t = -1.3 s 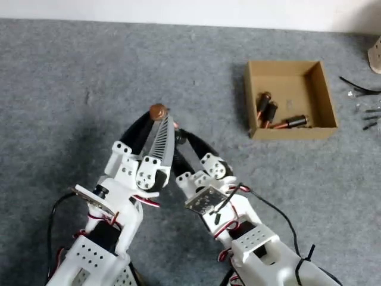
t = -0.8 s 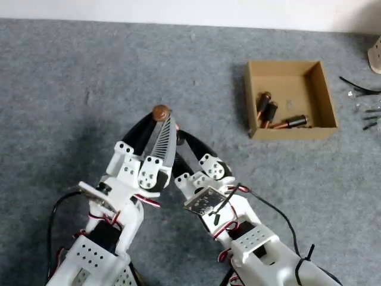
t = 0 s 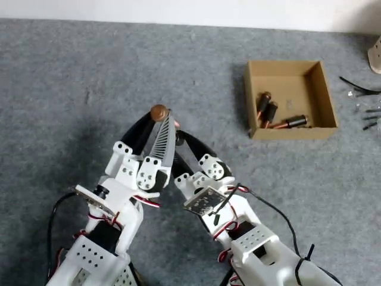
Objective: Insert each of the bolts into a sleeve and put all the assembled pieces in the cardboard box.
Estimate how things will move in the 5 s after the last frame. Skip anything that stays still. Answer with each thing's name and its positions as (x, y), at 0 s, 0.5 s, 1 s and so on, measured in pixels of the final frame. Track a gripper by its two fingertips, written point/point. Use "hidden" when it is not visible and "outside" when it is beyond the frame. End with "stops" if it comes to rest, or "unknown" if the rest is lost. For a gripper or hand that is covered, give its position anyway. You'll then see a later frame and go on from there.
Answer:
copper bolt: (166, 117) (170, 121) (179, 131) (184, 137) (185, 135) (186, 133) (189, 133) (191, 135) (197, 133) (214, 127) (241, 113)
black sleeve: (177, 138) (183, 135) (184, 136) (184, 137) (184, 134) (185, 131) (186, 130) (188, 131) (194, 129) (211, 123) (239, 110)
left gripper: (152, 113)/(170, 111) (156, 115)/(173, 114) (166, 123)/(182, 124) (166, 129)/(183, 130) (158, 125)/(179, 127) (151, 122)/(175, 123) (156, 124)/(181, 128) (172, 130)/(197, 139) (165, 129)/(191, 139) (140, 126)/(167, 131) (122, 125)/(149, 126)
right gripper: (168, 142)/(177, 131) (176, 139)/(188, 130) (177, 141)/(188, 131) (178, 141)/(192, 133) (179, 138)/(191, 130) (179, 135)/(191, 128) (180, 133)/(191, 125) (181, 132)/(192, 125) (187, 130)/(198, 123) (204, 123)/(217, 117) (232, 109)/(245, 105)

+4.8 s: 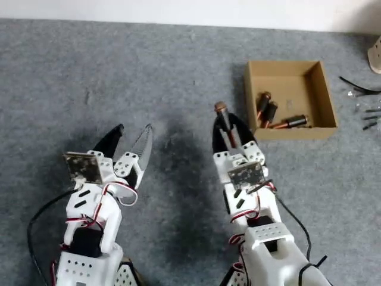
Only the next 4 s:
copper bolt: (226, 124) (262, 97) hidden (265, 96) hidden (266, 100) stops
black sleeve: (224, 120) (262, 94) hidden (266, 91) hidden (267, 95) stops
left gripper: (122, 125)/(149, 125) (121, 126)/(149, 129) (121, 127)/(150, 130) (121, 127)/(150, 130) (121, 127)/(150, 130) (121, 127)/(150, 131) (124, 139)/(152, 145) (120, 185)/(142, 194) (118, 200)/(138, 207)
right gripper: (217, 119)/(230, 114) (253, 94)/(268, 92) (264, 79)/(276, 80) (264, 89)/(277, 88) (276, 75)/(297, 78) (255, 120)/(280, 122) (254, 144)/(276, 144) (246, 188)/(267, 191) (245, 199)/(265, 202)

